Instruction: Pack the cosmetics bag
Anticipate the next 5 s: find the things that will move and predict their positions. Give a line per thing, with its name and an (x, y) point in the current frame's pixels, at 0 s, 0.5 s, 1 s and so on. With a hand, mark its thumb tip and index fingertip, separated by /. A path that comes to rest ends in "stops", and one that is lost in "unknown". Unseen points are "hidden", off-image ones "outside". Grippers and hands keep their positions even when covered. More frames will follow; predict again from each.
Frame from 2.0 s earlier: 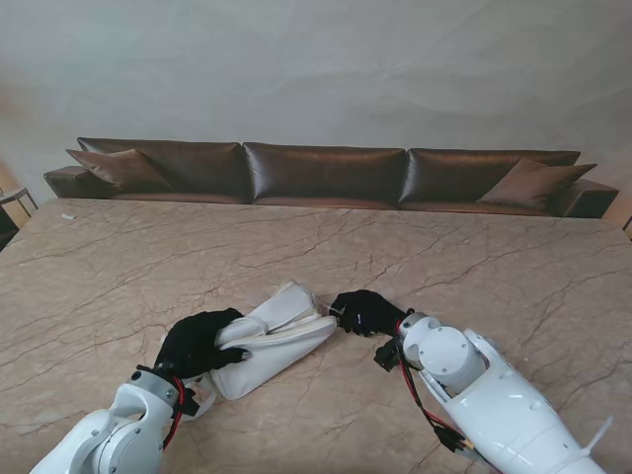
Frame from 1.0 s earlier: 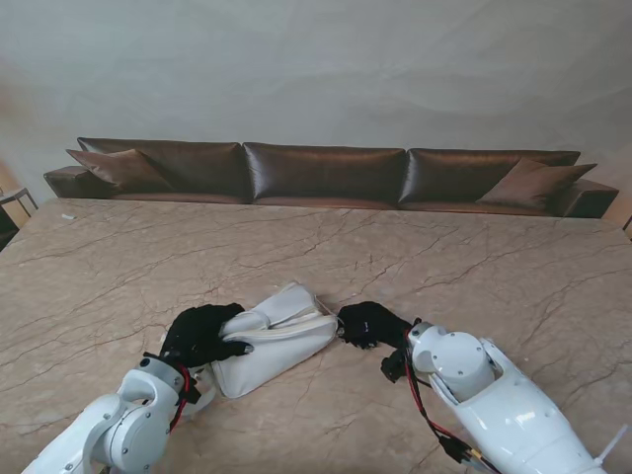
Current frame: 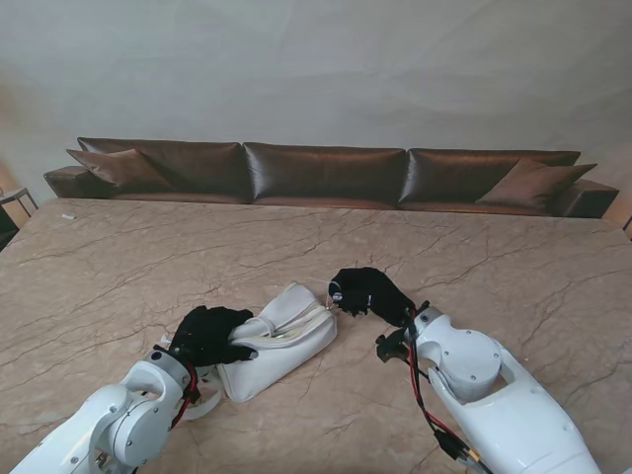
white cosmetics bag: (267, 344) (272, 343) (276, 343) (280, 347) (283, 351) stops
left robot hand: (256, 355)/(253, 317) (261, 356)/(258, 318) (268, 353)/(261, 317) (276, 363)/(278, 324) (282, 367)/(284, 326) (287, 365)/(284, 327) (292, 369)/(291, 330) (289, 369)/(288, 330) (286, 366)/(284, 328) stops
right robot hand: (336, 298)/(331, 289) (332, 295)/(328, 287) (346, 304)/(342, 295) (342, 306)/(338, 297) (332, 317)/(327, 308) (325, 316)/(320, 308) (319, 333)/(313, 322) (323, 335)/(317, 322) (349, 332)/(337, 302) (350, 342)/(328, 296) (352, 353)/(318, 290)

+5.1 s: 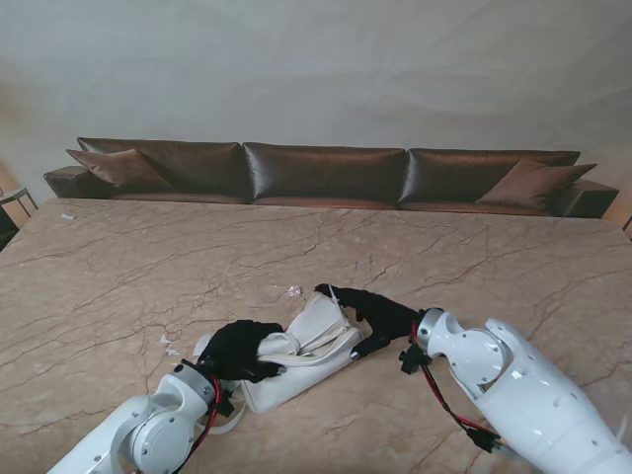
left robot hand: (283, 370)/(283, 331) (282, 365)/(282, 325) (272, 354)/(271, 311) (270, 328)/(283, 292) (302, 314)/(334, 294) (317, 319)/(327, 291) (315, 320)/(323, 296) (312, 322)/(318, 301) (307, 325)/(312, 309) (291, 337)/(299, 326) (275, 337)/(281, 328)
right robot hand: (353, 355)/(316, 288) (338, 347)/(316, 293) (326, 342)/(316, 296) (323, 343)/(316, 298) (321, 344)/(315, 298) (317, 343)/(310, 298) (316, 343)/(308, 299) stops

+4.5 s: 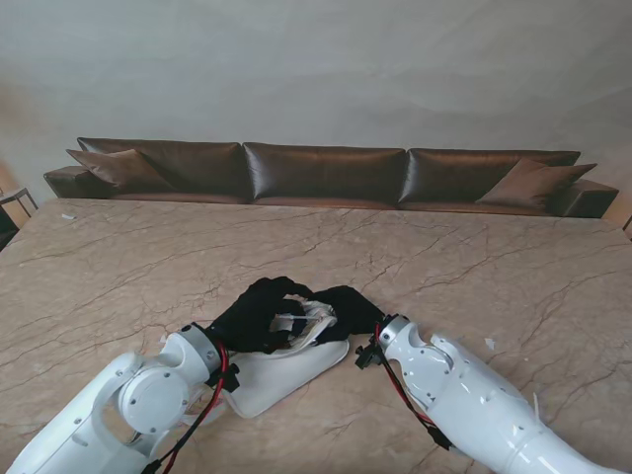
white cosmetics bag: (274, 358) (274, 357) (277, 354) (282, 348) (282, 342) (283, 340) (287, 339) stops
left robot hand: (291, 337)/(299, 326) (274, 337)/(279, 328) (258, 339)/(262, 331) (241, 342)/(245, 336) (211, 342)/(219, 335) (203, 346)/(208, 339) (213, 343)/(217, 336) (221, 341)/(226, 331) (227, 341)/(231, 331) (223, 340)/(227, 331) (216, 339)/(221, 330)
right robot hand: (313, 343)/(305, 299) (310, 342)/(308, 299) (313, 341)/(316, 299) (320, 339)/(326, 297) (325, 333)/(333, 294) (330, 334)/(340, 295) (342, 337)/(339, 292) (341, 341)/(319, 279) (308, 343)/(278, 275) (290, 341)/(264, 283) (277, 338)/(258, 293)

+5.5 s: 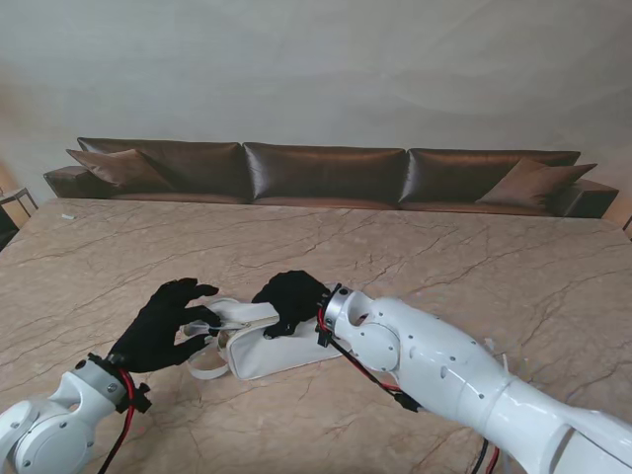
left robot hand: (210, 339)/(215, 330) (201, 344)/(216, 328) (213, 347)/(220, 332) (225, 346)/(222, 332) (213, 346)/(221, 331) (219, 342)/(226, 330) (223, 341)/(225, 330) (220, 343)/(221, 332) (206, 345)/(213, 334) (203, 346)/(210, 337) (211, 342)/(209, 336)
right robot hand: (266, 335)/(252, 302) (267, 332)/(256, 301) (269, 330)/(261, 298) (270, 329)/(263, 298) (273, 330)/(267, 299) (280, 330)/(271, 296) (278, 326)/(273, 296) (274, 321)/(272, 298) (273, 322)/(268, 299) (276, 323)/(268, 299) (279, 333)/(265, 293)

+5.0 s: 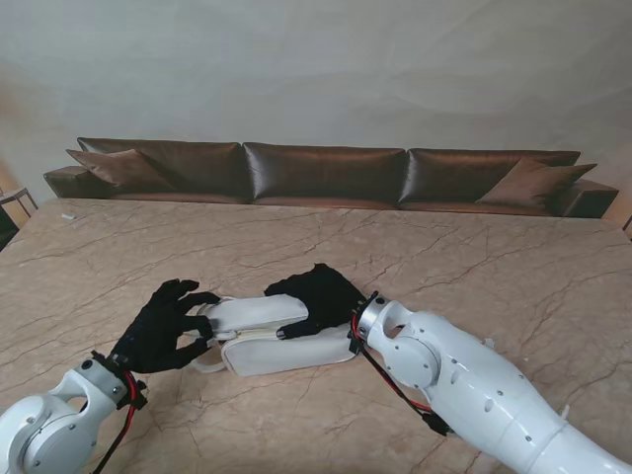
white cosmetics bag: (282, 333) (281, 332) (275, 325) (275, 330) (279, 333) (282, 332) (288, 320) (288, 313) (290, 310) (304, 309) (302, 314)
left robot hand: (211, 342)/(208, 336) (218, 341)/(210, 337) (212, 342)/(204, 338) (200, 347)/(197, 340) (191, 348)/(200, 335) (180, 349)/(194, 335) (185, 355)/(198, 342) (207, 369)/(209, 357) (204, 368)/(213, 339) (187, 347)/(192, 306) (188, 337)/(193, 294)
right robot hand: (278, 334)/(265, 292) (262, 358)/(246, 289) (251, 330)/(242, 301) (252, 336)/(250, 309) (257, 338)/(261, 310) (265, 335)/(271, 306) (277, 314)/(290, 289) (282, 299)/(299, 276) (281, 298)/(296, 274) (291, 301)/(302, 276) (298, 317)/(294, 287)

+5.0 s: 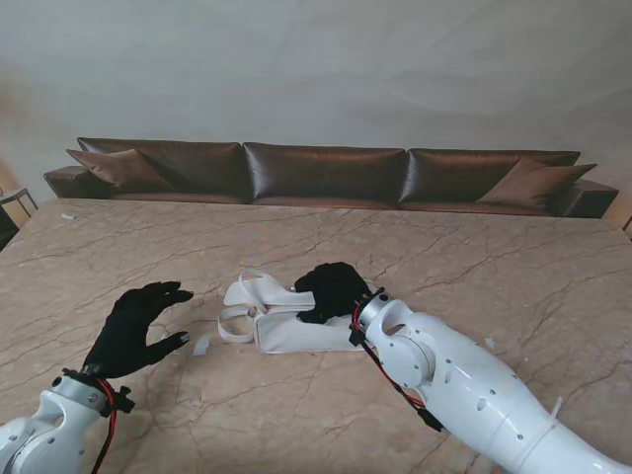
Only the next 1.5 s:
left robot hand: (188, 337)/(193, 294) (191, 331)/(195, 288) (201, 323)/(202, 279) (209, 317)/(207, 273)
right robot hand: (298, 317)/(294, 287) (292, 325)/(282, 286) (324, 317)/(314, 270) (349, 311)/(339, 258)

